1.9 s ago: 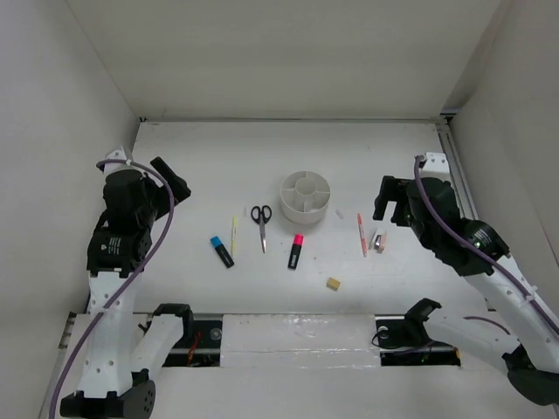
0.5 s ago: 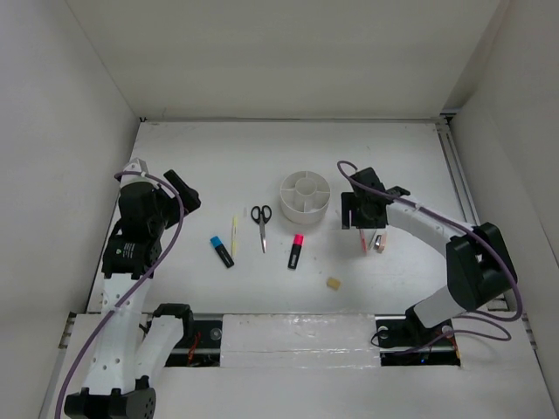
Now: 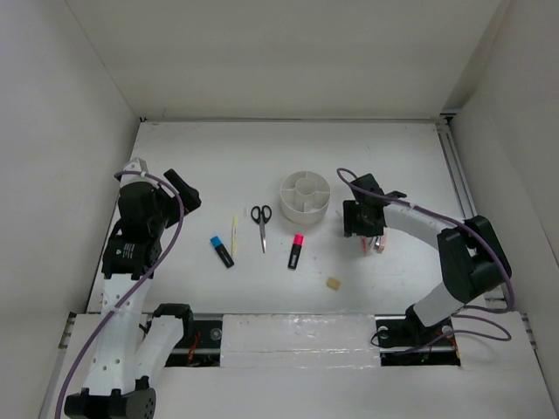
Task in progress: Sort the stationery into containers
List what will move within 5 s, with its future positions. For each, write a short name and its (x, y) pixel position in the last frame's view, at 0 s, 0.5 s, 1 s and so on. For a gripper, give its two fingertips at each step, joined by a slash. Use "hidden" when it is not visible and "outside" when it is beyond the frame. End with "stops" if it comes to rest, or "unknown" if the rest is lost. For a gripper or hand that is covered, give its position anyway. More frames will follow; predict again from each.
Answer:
orange pen: (362, 235) (359, 233) (358, 232) (355, 224) (354, 218) (356, 220) (358, 222) (360, 223) (360, 223) stops
robot's left gripper: (166, 208)/(195, 191) (165, 208)/(194, 191) (164, 207)/(193, 190) (184, 200)/(214, 186) (218, 196)/(247, 186) (232, 197)/(247, 193) (236, 204)/(247, 202) (240, 214)/(250, 212) (238, 214)/(253, 212) (238, 209)/(254, 207) (232, 206)/(249, 203)
robot's right gripper: (348, 235)/(368, 235) (353, 239)/(363, 240) (359, 240)/(359, 240) (356, 222)/(357, 222) (354, 224)/(354, 224) (357, 227)/(357, 227) (360, 228)/(360, 228) (361, 229)/(361, 229) stops

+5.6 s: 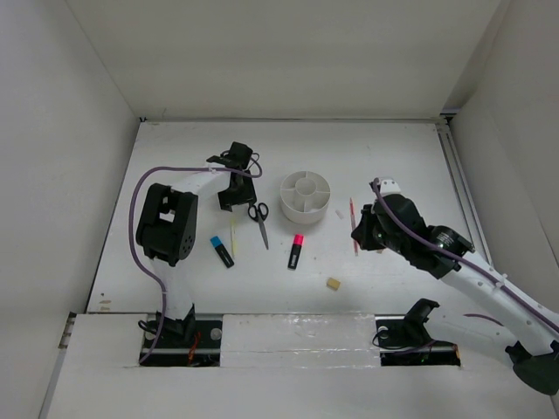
robot's left gripper: (233, 209)/(248, 206) (232, 209)/(247, 205) (232, 205)/(247, 201) (228, 205)/(243, 200) (230, 209)/(245, 204) (231, 209)/(246, 205) (233, 210)/(246, 206) (234, 210)/(247, 208) (238, 211)/(248, 209) (243, 211)/(247, 211) (246, 212)/(248, 212)

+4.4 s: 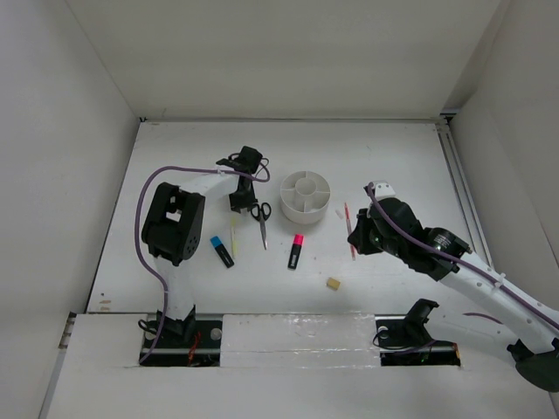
orange pen: (349, 231) (349, 231) (316, 227) (279, 228) (271, 222) (270, 211) (270, 203) stops
clear pen cap: (245, 211) (245, 211) hidden (260, 160) (264, 161) (264, 161) (265, 162) (265, 164) (265, 162) (264, 160) (264, 155)
robot's left gripper: (242, 211)/(248, 211) (245, 211)/(247, 211) (253, 150)/(255, 150) (259, 157)/(260, 157) (264, 160)/(265, 160) (264, 159)/(265, 160) (264, 161)/(265, 161) (264, 162)/(265, 162) (264, 159)/(265, 159) (264, 159)/(265, 159) (263, 153)/(264, 153)
robot's right gripper: (351, 238)/(352, 238) (351, 237)/(351, 237) (316, 235)/(316, 235) (279, 236)/(280, 236) (271, 230)/(271, 230) (269, 216)/(269, 215) stops

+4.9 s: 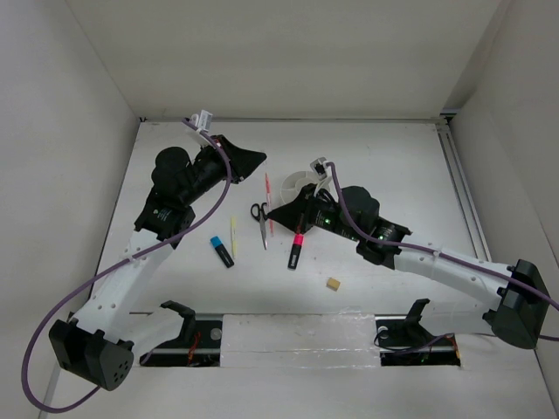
orange pen: (269, 204) (270, 203) (269, 201) (268, 200) (269, 199) (269, 199) (271, 198) (272, 196) (271, 194) (268, 192) (265, 191)
robot's left gripper: (263, 153)/(264, 153) (263, 153)/(264, 153) (264, 155)/(265, 155) (264, 157)/(265, 157) (265, 158)/(266, 159) (266, 163)/(267, 163) (266, 168)/(267, 168) (264, 164)/(264, 164) (264, 166)/(265, 167) (261, 161)/(262, 161) (259, 162)/(260, 162)
robot's right gripper: (269, 213)/(269, 213) (270, 211)/(271, 211) (269, 209)/(269, 209) (268, 208)/(268, 208) (269, 207)/(269, 207) (270, 205)/(270, 205) (274, 206)/(274, 206) (272, 200)/(273, 200) (276, 202)/(276, 202) (269, 197)/(269, 197) (267, 198)/(267, 197)

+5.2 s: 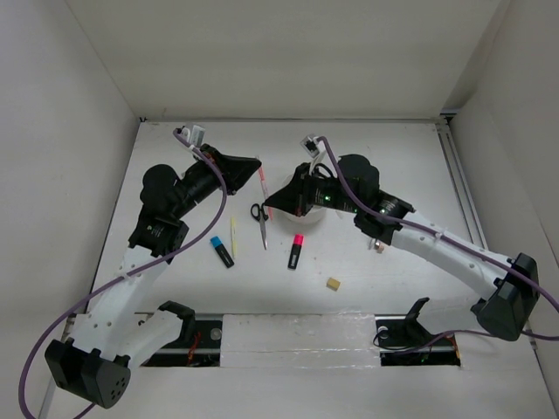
orange pen: (265, 191) (261, 185) (284, 170) (322, 158) (329, 171) (329, 172) (327, 175) (326, 185) (326, 188) (325, 196) (324, 196)
clear pen cap: (259, 162) (258, 155) (283, 143) (324, 135) (334, 150) (337, 152) (338, 156) (337, 164) (338, 168) (336, 183) (335, 183)
robot's left gripper: (259, 161)/(260, 162) (257, 163)/(267, 167) (239, 152)/(264, 159) (214, 180)/(245, 180) (213, 188)/(244, 188) (215, 189)/(246, 190) (217, 190)/(247, 191) (218, 190)/(248, 192) stops
robot's right gripper: (267, 197)/(267, 197) (261, 191)/(261, 191) (267, 178)/(267, 178) (321, 165)/(321, 165) (338, 189)/(338, 189) (331, 183)/(331, 183) (321, 181)/(322, 181) (321, 192)/(321, 192) (318, 194)/(323, 194) (316, 199)/(325, 199) (310, 186)/(326, 182)

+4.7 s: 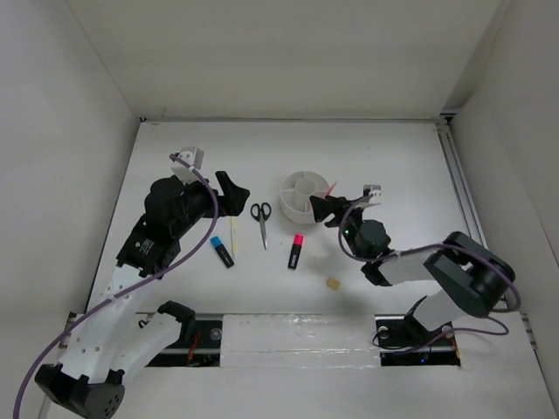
yellow pen: (233, 237) (233, 237) (233, 237) (233, 237) (233, 237) (237, 237) (240, 226) (240, 210) (242, 200) stops
robot's left gripper: (218, 190)/(248, 191) (221, 199)/(251, 193) (222, 221)/(252, 213) (226, 240)/(254, 233) (228, 244)/(252, 239) (238, 243)/(244, 242) (243, 240)/(244, 240) (242, 216)/(244, 216) (242, 208)/(244, 209) stops
robot's right gripper: (311, 196)/(325, 195) (309, 184)/(328, 180) (321, 205)/(344, 202) (327, 213)/(350, 208) (329, 214)/(351, 208) (328, 215)/(349, 210) (330, 215)/(350, 209) (346, 201)/(368, 201) (345, 207)/(363, 204) (334, 214)/(348, 211) (332, 212)/(345, 209)

